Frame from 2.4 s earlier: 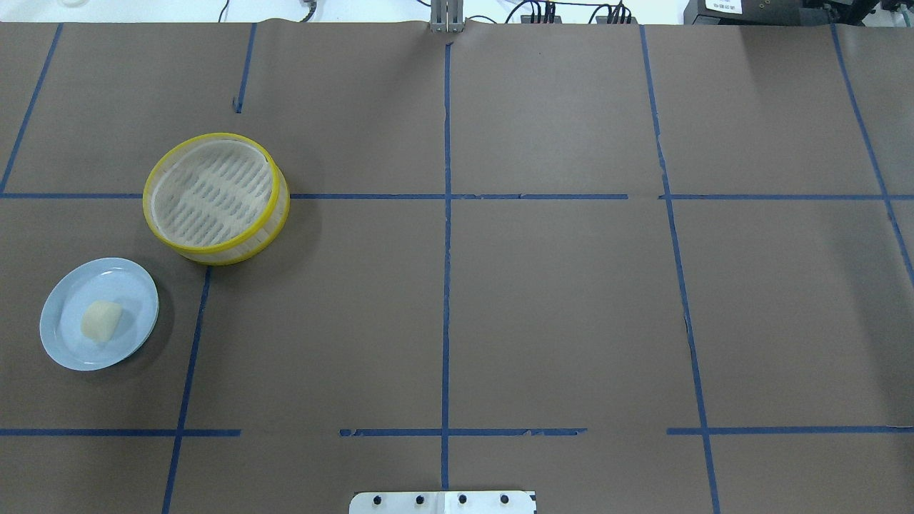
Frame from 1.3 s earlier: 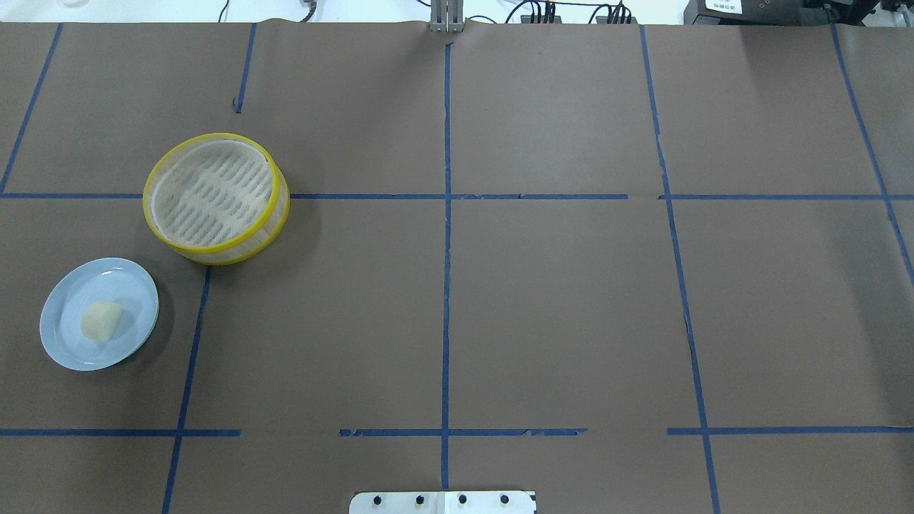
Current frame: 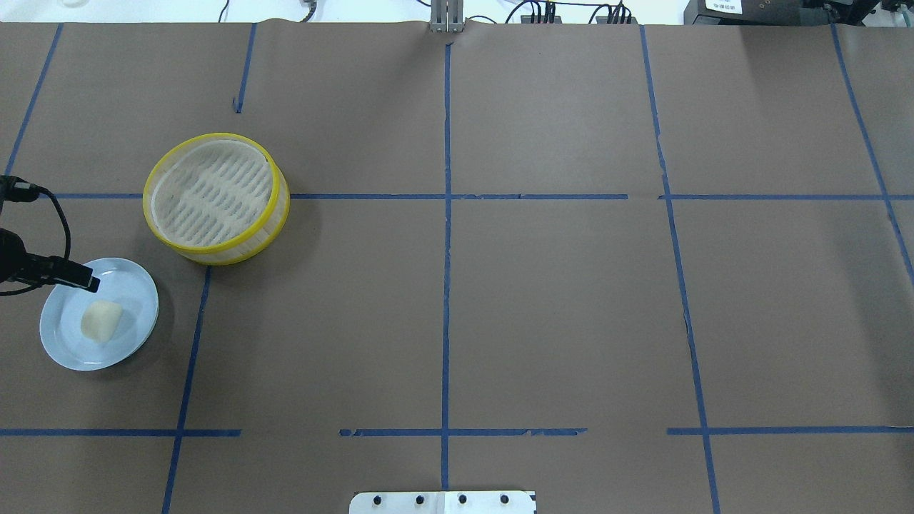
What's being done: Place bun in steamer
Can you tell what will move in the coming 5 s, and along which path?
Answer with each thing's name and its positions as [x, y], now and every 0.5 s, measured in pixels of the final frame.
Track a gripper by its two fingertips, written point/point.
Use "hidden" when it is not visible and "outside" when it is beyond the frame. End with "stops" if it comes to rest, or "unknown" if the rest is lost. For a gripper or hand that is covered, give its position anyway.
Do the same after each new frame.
white bun: [100, 321] [100, 321] [100, 321] [100, 322] [100, 322] [100, 319] [107, 271] [155, 217] [199, 202] [208, 209] [208, 210]
robot's left gripper: [40, 276]/[90, 282] [63, 307]/[114, 314] [69, 312]/[116, 319] [76, 311]/[120, 318] [86, 311]/[122, 317] [97, 316]/[113, 318] [105, 284]/[119, 286] [147, 197]/[163, 197] [202, 200]/[216, 199] [205, 208]/[220, 207] [204, 208]/[219, 207]

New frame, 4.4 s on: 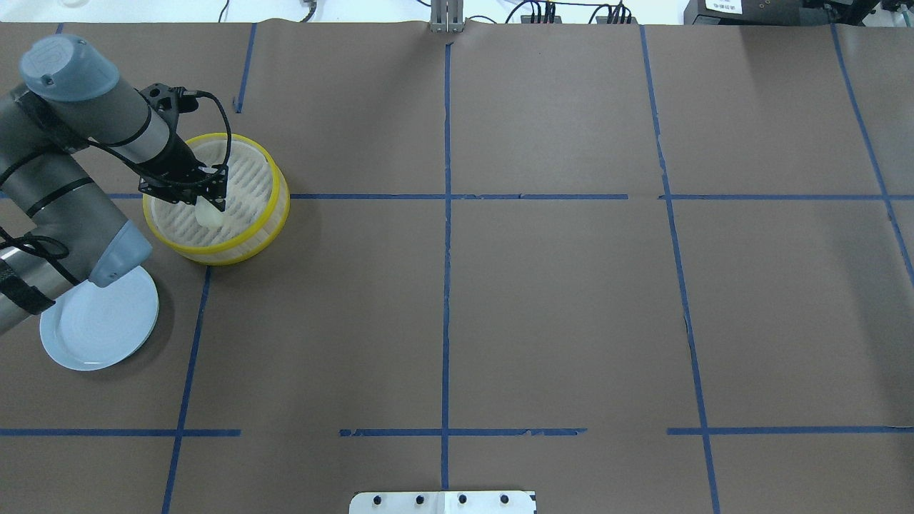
robot's left gripper: [206, 208]/[220, 207] [204, 208]/[219, 207] [203, 210]/[221, 208] [200, 211]/[225, 210] [151, 164]/[200, 160] outside/[16, 143] outside outside outside outside outside

